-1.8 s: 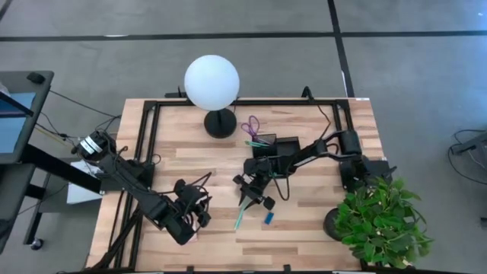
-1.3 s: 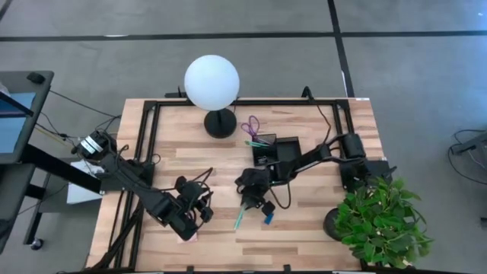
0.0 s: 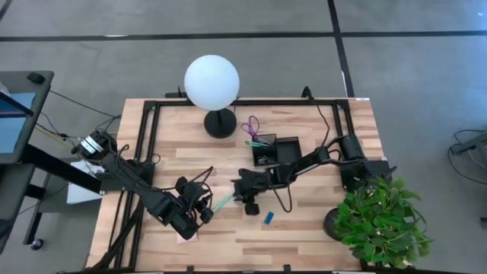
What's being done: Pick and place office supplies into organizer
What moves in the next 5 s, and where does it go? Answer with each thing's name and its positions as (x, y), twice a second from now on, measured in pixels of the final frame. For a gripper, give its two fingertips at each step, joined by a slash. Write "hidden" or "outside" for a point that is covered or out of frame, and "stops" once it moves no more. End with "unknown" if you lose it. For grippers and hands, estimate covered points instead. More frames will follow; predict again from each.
mint green pen: (224, 201) (220, 206) (218, 209) (222, 206) (227, 202) (228, 201) (228, 201) (224, 198) (218, 184) (215, 164) hidden
robot's left gripper: (210, 191)/(213, 194) (210, 191)/(213, 194) (218, 208)/(220, 211) (218, 209)/(220, 212) (218, 207)/(220, 210) (221, 203)/(224, 206) (221, 202)/(223, 205) (221, 203)/(222, 204) (214, 188)/(215, 189) (225, 148)/(226, 149) (250, 140)/(250, 142)
robot's right gripper: (234, 200)/(233, 196) (233, 209)/(232, 206) (222, 205)/(221, 202) (225, 185)/(224, 181) (232, 156)/(232, 152) (239, 151)/(238, 147) (239, 152)/(238, 148) (241, 156)/(240, 152) (260, 186)/(259, 182) (264, 225)/(263, 221) (262, 212)/(262, 208)

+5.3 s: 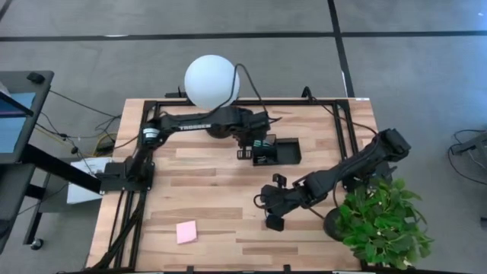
robot's left gripper: (249, 139)/(249, 141) (257, 131)/(257, 138) (241, 133)/(242, 140) (218, 166)/(221, 172) (209, 185)/(213, 190) (207, 192)/(211, 198) (207, 191)/(211, 197) (208, 188)/(212, 194) stops
robot's right gripper: (261, 206)/(261, 203) (260, 202)/(260, 199) (266, 184)/(267, 180) (272, 185)/(271, 181) (277, 223)/(274, 222) (263, 220)/(260, 218) (269, 219)/(266, 217) (273, 223)/(267, 218) (274, 220)/(267, 213) (270, 217)/(265, 212) (268, 216)/(266, 213)

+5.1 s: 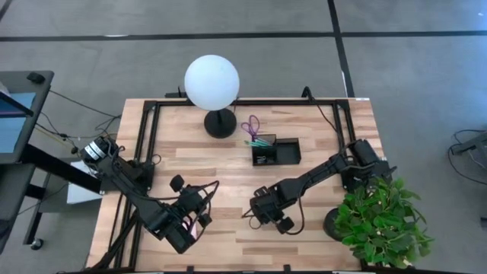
purple scissors: (253, 129) (253, 129) (253, 127) (253, 126) (250, 127) (242, 135) stops
robot's left gripper: (208, 185)/(212, 191) (207, 183)/(212, 188) (207, 182)/(211, 188) (206, 182)/(211, 188) (206, 182)/(211, 188) (206, 182)/(211, 188) (205, 184)/(210, 190) (195, 198)/(199, 203) (189, 226)/(192, 232) (191, 237)/(193, 243) (181, 236)/(181, 236)
robot's right gripper: (267, 215)/(265, 212) (262, 191)/(262, 187) (261, 159)/(262, 156) (262, 159)/(262, 155) (262, 162)/(262, 152) (252, 169)/(252, 162) (235, 187)/(234, 180) (222, 222)/(218, 214) (217, 214)/(213, 205) (221, 212)/(217, 203) (221, 212)/(217, 203)

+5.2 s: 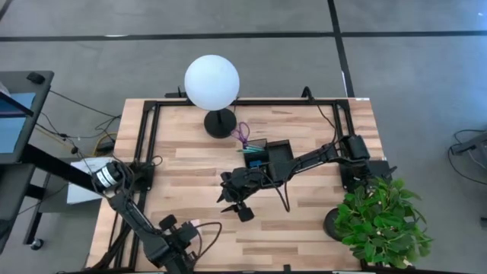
pink sticky note pad: (190, 230) hidden hidden hidden (222, 208) stops
robot's left gripper: (187, 236)/(187, 236) (214, 210)/(214, 210) (232, 200)/(232, 200) (195, 183)/(195, 183) (190, 184)/(190, 184) (185, 181)/(185, 181) stops
robot's right gripper: (221, 212)/(217, 203) (242, 213)/(239, 206) (256, 212)/(253, 205) (237, 220)/(235, 215) (231, 220)/(228, 213) (227, 218)/(222, 207) (229, 217)/(224, 207) stops

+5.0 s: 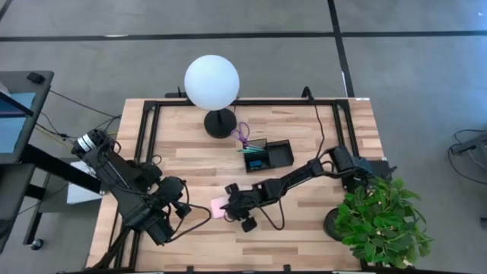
pink sticky note pad: (221, 207) (237, 196) (253, 185) (279, 158) (280, 154) (279, 155) hidden (279, 156) stops
robot's left gripper: (185, 180)/(185, 180) (185, 180)/(185, 180) (185, 180)/(185, 180) (185, 180)/(185, 180) (185, 180)/(185, 180) (185, 180)/(185, 180) (184, 179)/(185, 179) (169, 147)/(169, 147) (186, 175)/(186, 175) (183, 173)/(183, 173) (184, 168)/(184, 168)
robot's right gripper: (229, 215)/(227, 210) (232, 206)/(232, 206) (258, 181)/(258, 181) (280, 160)/(280, 160) (280, 154)/(280, 154) (275, 159)/(277, 153) (286, 154)/(288, 148) (303, 135)/(305, 129) (293, 159)/(293, 153) (303, 156)/(303, 150) (307, 152)/(308, 147)

